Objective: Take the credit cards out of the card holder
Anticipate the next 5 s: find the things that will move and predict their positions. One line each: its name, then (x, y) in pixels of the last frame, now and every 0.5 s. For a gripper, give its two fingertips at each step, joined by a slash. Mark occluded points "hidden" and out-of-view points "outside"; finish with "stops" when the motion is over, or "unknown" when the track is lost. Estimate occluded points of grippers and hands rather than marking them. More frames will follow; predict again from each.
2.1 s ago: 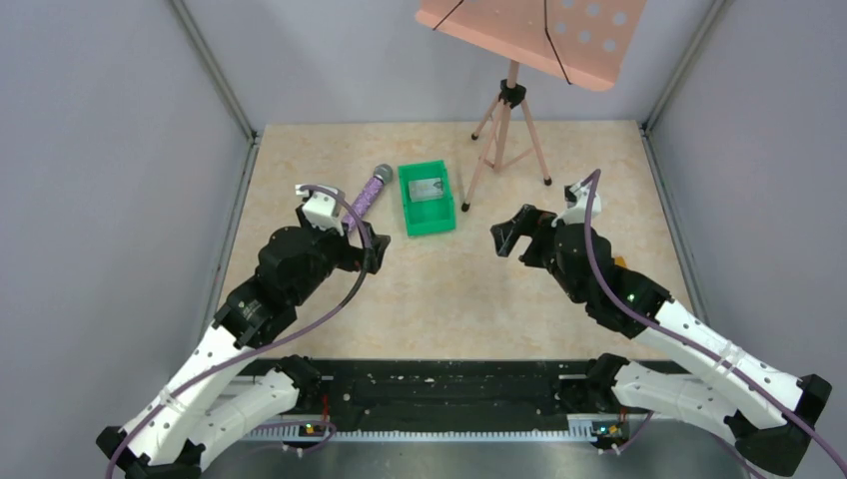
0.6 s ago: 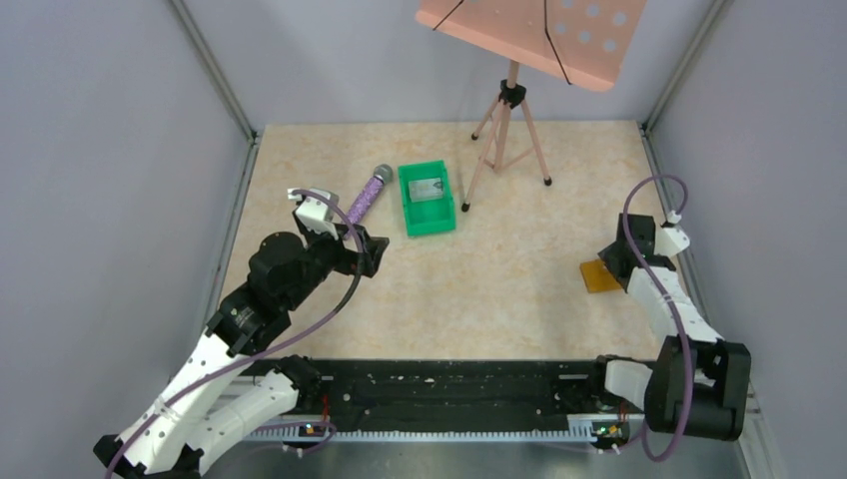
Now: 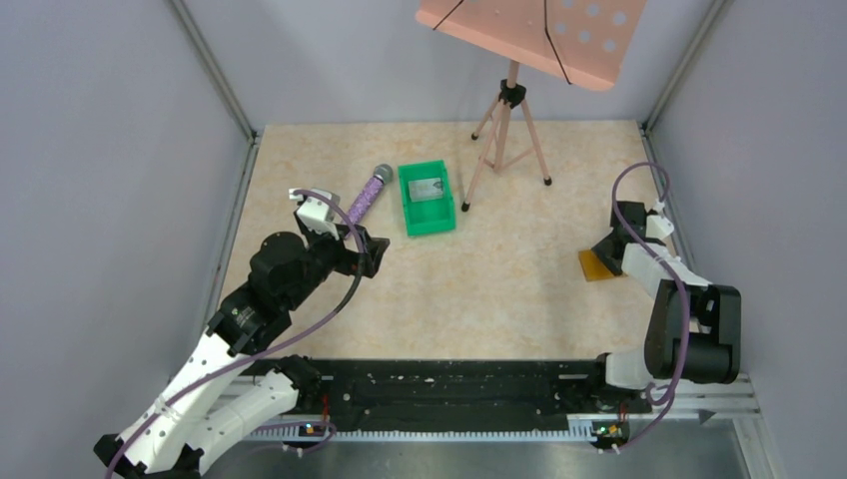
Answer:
orange card holder: (602, 263) (603, 263) (597, 259) (559, 270) (498, 294) (486, 304) stops
robot's left gripper: (349, 228)/(386, 239) (349, 229)/(386, 239) (348, 229)/(385, 239) (347, 228)/(385, 238) (357, 246)/(393, 250) (404, 277)/(429, 278) (455, 310)/(471, 311) (467, 318)/(475, 318) (473, 320)/(474, 320) stops
robot's right gripper: (602, 256)/(609, 264) (601, 251)/(611, 261) (593, 248)/(605, 258) (558, 242)/(568, 246) (483, 279)/(493, 278) (479, 295)/(493, 293) (508, 302)/(520, 304) (504, 313)/(517, 317) (496, 308)/(513, 315) (493, 307)/(506, 315) (492, 303)/(500, 307)

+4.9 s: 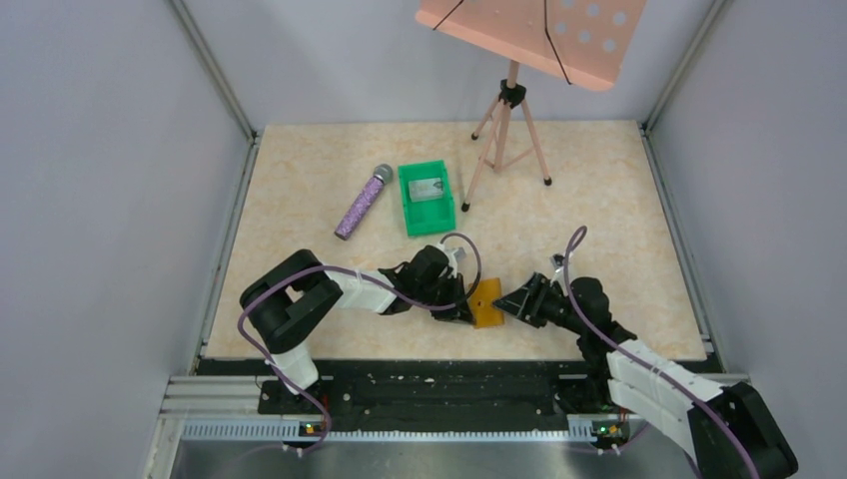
robot's left gripper: (475, 323)/(476, 323) (476, 324)/(477, 324) (469, 320)/(476, 320) (481, 291)/(496, 293) (480, 299)/(495, 301) (479, 301)/(495, 304) (478, 302)/(495, 304) (481, 302)/(495, 304) (487, 304)/(489, 304) (485, 302)/(485, 302) (471, 301)/(471, 301)

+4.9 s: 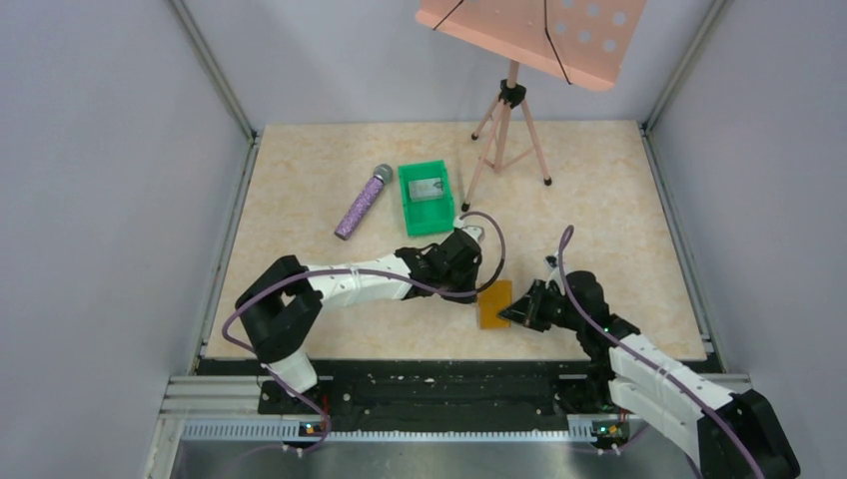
orange card holder: (495, 304) (490, 307) (486, 310) (484, 312) (484, 313) (484, 314) (485, 313) (487, 311) (489, 311) (479, 312) (479, 312)
robot's left gripper: (474, 298)/(474, 298) (466, 310)/(466, 310) (461, 313)/(461, 313) (454, 320)/(454, 320) (455, 320)/(455, 320) (454, 319)/(454, 319) (454, 319)/(454, 319) (452, 319)/(452, 319) (446, 317)/(446, 317) stops
robot's right gripper: (500, 314)/(500, 314) (501, 296)/(513, 299) (484, 312)/(505, 311) (476, 315)/(506, 312) (469, 319)/(504, 315) (471, 319)/(504, 314) (477, 310)/(504, 308) (499, 295)/(524, 296) (518, 300)/(538, 303) (490, 284)/(500, 285) (461, 306)/(495, 305)

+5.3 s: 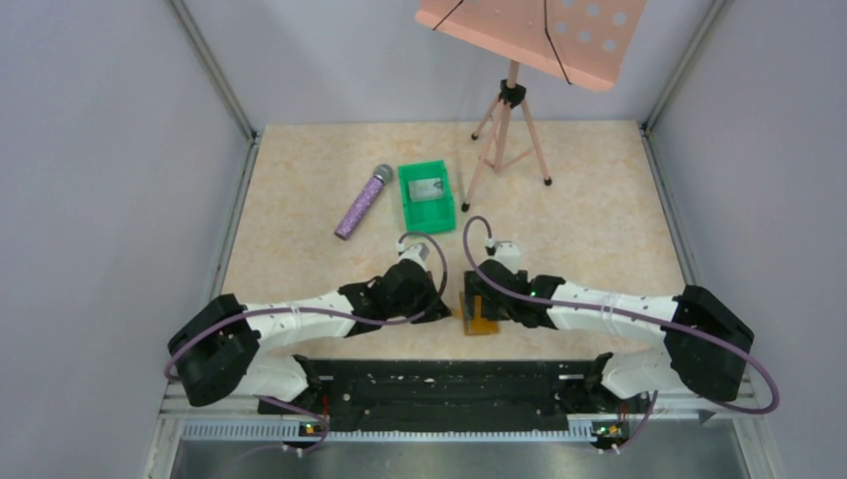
robot's left gripper: (449, 313)/(449, 313) (445, 312)/(445, 312) (442, 314)/(442, 314) (436, 313)/(436, 313) (432, 316)/(432, 316) (431, 305)/(444, 303) (426, 300)/(445, 297) (428, 314)/(443, 312) (437, 314)/(450, 311) (446, 316)/(447, 316) (447, 307)/(448, 306)
robot's right gripper: (467, 308)/(500, 307) (484, 299)/(505, 299) (512, 302)/(529, 304) (515, 308)/(524, 309) (508, 303)/(508, 303) (507, 304)/(507, 304) (503, 303)/(503, 303) (502, 303)/(502, 303) (501, 303)/(501, 303) (501, 303)/(501, 303) (482, 295)/(496, 295)

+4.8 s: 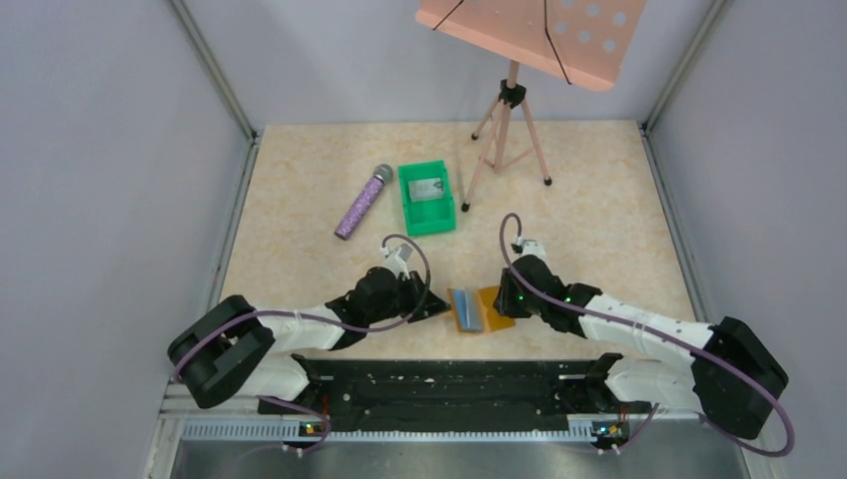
robot's left gripper: (449, 307)/(450, 307) (446, 309)/(447, 309) (445, 309)/(447, 309) (443, 309)/(444, 309) (441, 311)/(442, 311) (427, 309)/(434, 308) (438, 301)/(444, 300) (424, 303)/(435, 300) (438, 306)/(444, 305) (419, 305)/(427, 303) (425, 321)/(435, 318)
robot's right gripper: (495, 304)/(501, 304) (469, 301)/(486, 301) (462, 308)/(477, 307) (473, 305)/(487, 304) (469, 297)/(488, 296) (466, 304)/(473, 304) (466, 310)/(471, 310) (466, 312)/(472, 312) (468, 317)/(477, 317) (454, 310)/(472, 308) (455, 317)/(479, 313)

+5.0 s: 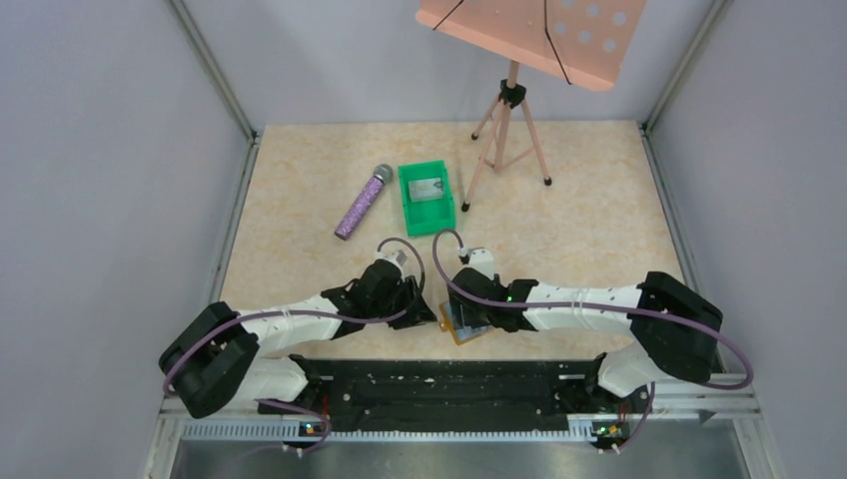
robot's left gripper: (425, 322)/(436, 318) (432, 322)/(442, 318) (433, 324)/(445, 319) (439, 325)/(451, 320) (447, 324)/(447, 324) (442, 324)/(446, 322) (434, 319)/(444, 316) (433, 315)/(440, 312) (439, 307)/(445, 305) (443, 310)/(449, 308) (448, 314)/(453, 312)

